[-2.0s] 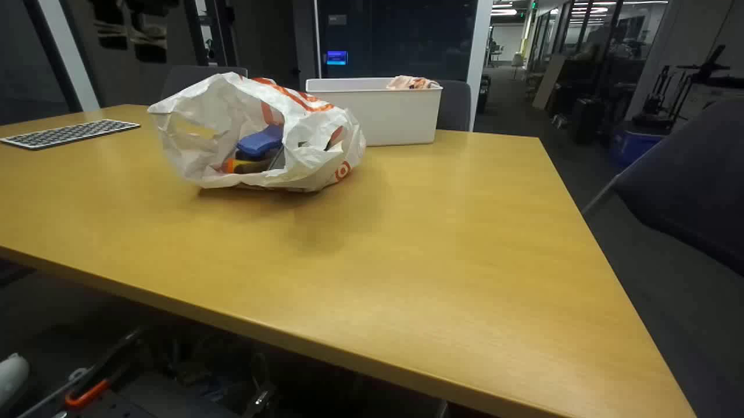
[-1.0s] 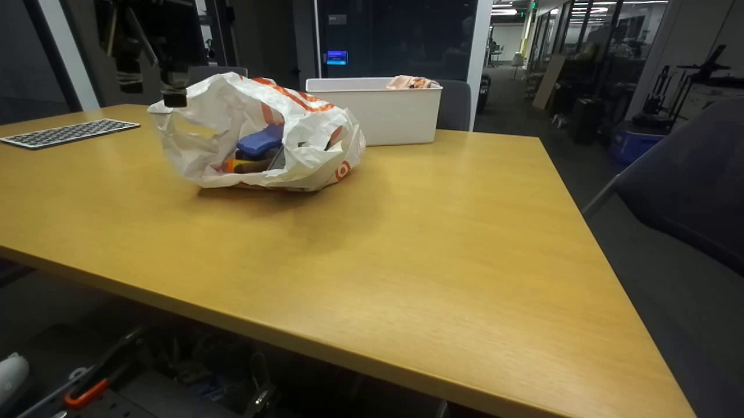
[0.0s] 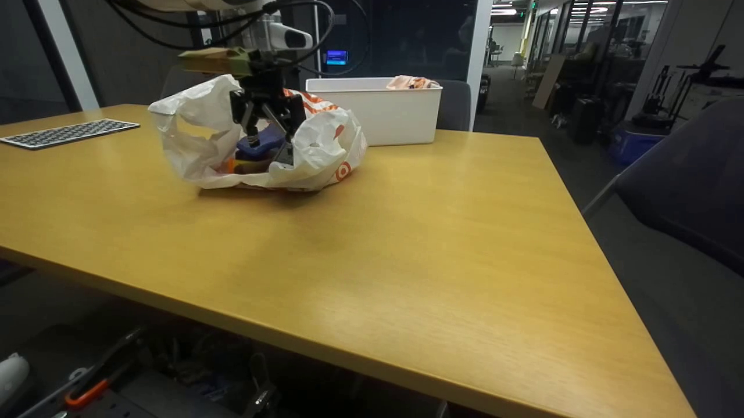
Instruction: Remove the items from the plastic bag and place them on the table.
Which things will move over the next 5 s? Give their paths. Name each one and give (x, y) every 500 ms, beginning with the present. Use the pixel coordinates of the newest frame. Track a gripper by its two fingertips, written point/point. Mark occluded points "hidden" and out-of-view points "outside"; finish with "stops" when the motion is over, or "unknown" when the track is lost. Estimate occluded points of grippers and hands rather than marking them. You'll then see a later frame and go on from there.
dark gray whiteboard eraser: (280, 164) (281, 168) (270, 161) (199, 117) (276, 147) (372, 203) (424, 252) stops
gripper: (293, 154)/(258, 148) (310, 175)/(281, 169) (295, 170)/(274, 167) (223, 136)/(193, 129) (299, 159)/(273, 159) (398, 206)/(365, 210) (353, 165)/(324, 166) (255, 117)/(224, 114) (263, 136)/(230, 126) (274, 172)/(248, 156) (280, 191)/(265, 181)

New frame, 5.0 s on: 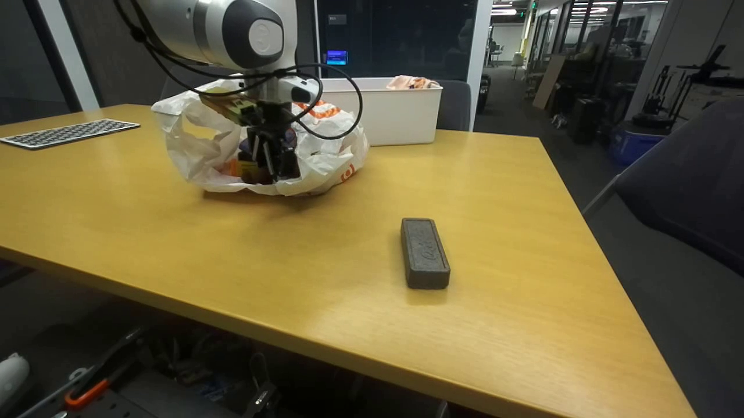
brown plush moose: (286, 167) (294, 164) (250, 135) (202, 104) (216, 88) (262, 98) (284, 109) (425, 93) (457, 205) (458, 244) (459, 245)
blue block: (265, 146) (266, 147) (263, 154) (260, 161) stops
gripper: (280, 191)/(265, 181) (278, 182)/(275, 181) (270, 144)/(267, 142) (179, 96)/(175, 93) (187, 66)/(182, 61) (244, 104)/(240, 100) (259, 106)/(256, 102) (385, 88)/(382, 85) (435, 122)/(426, 108) (323, 97)/(310, 73) (227, 130)/(207, 109)

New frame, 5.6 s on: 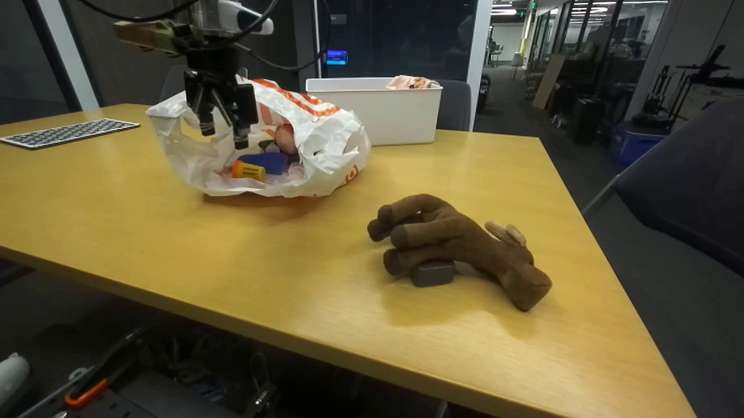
yellow tub with orange lid: (248, 172) (248, 172) (248, 172) (248, 172) (248, 172) (248, 172) (248, 171) (249, 168) (251, 153) (243, 131) (277, 92)
gripper: (243, 148)/(212, 137) (246, 151)/(215, 139) (286, 155)/(249, 143) (274, 177)/(235, 158) (259, 160)/(222, 144) (267, 171)/(233, 157) (269, 188)/(234, 178) (267, 185)/(244, 180) (274, 167)/(251, 164) (253, 144)/(222, 138) (294, 103)/(264, 99)

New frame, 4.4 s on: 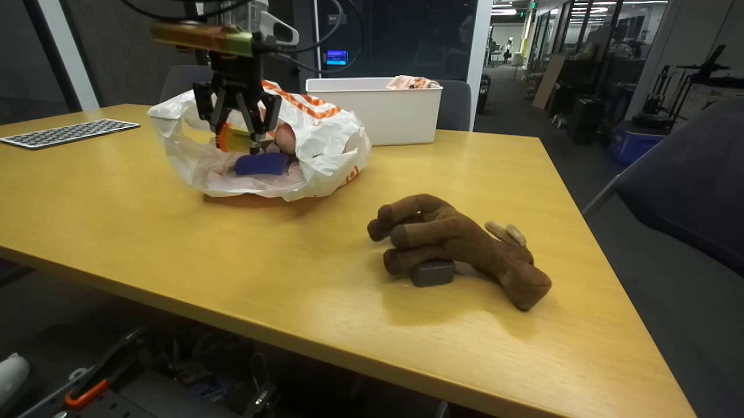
yellow tub with orange lid: (236, 139) (270, 100) (301, 111) (331, 147) (360, 183) (375, 188) (389, 193) (367, 184) (375, 189) (373, 188) (365, 183)
gripper: (255, 154)/(225, 149) (282, 105)/(251, 101) (349, 120)/(323, 116) (409, 139)/(386, 132) (411, 143)/(380, 132) (377, 123)/(338, 120) (352, 125)/(302, 127) (316, 151)/(267, 151) (267, 128)/(222, 133) (299, 142)/(260, 143) (280, 165)/(243, 163)

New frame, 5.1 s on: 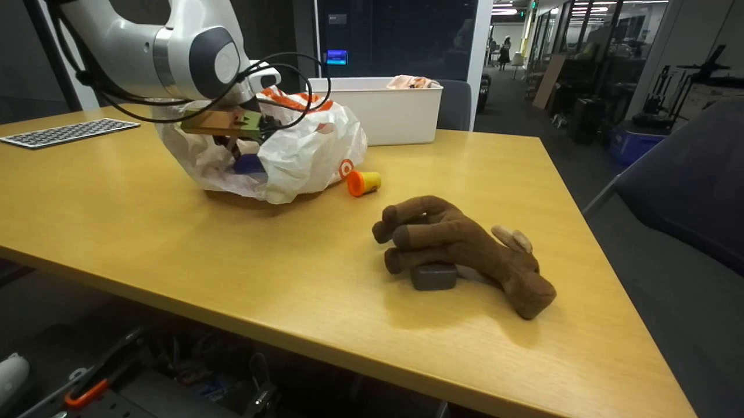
yellow tub with orange lid: (364, 182) (373, 188) (368, 186) (374, 189) (375, 189) (372, 187) (380, 191) (379, 191) stops
blue block: (259, 165) (259, 163) (254, 164) (242, 163) (245, 161) (246, 161) (248, 161) (249, 160) (251, 159) stops
gripper: (276, 160)/(240, 159) (287, 128)/(251, 131) (290, 152)/(255, 158) (267, 149)/(246, 152) (262, 150)/(262, 150) (262, 149)/(258, 149) (279, 142)/(254, 146) (294, 137)/(261, 145) (293, 143)/(260, 152) (286, 142)/(267, 147) (282, 145)/(281, 145)

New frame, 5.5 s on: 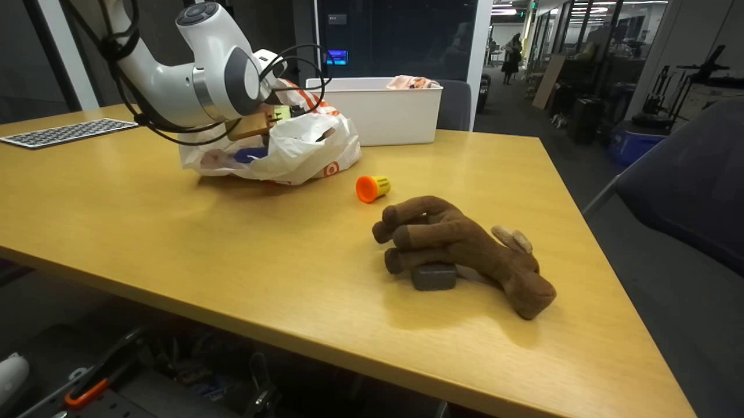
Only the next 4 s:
red plush radish with green leaves: hidden (295, 138) (284, 125) (267, 105) (270, 117) (291, 158) (300, 184) stops
gripper: (287, 140)/(286, 140) (290, 139)/(289, 139) (262, 125)/(261, 125) (239, 93)/(236, 94) (254, 31)/(252, 31) outside outside (259, 42)/(225, 37) (261, 131)/(213, 122)

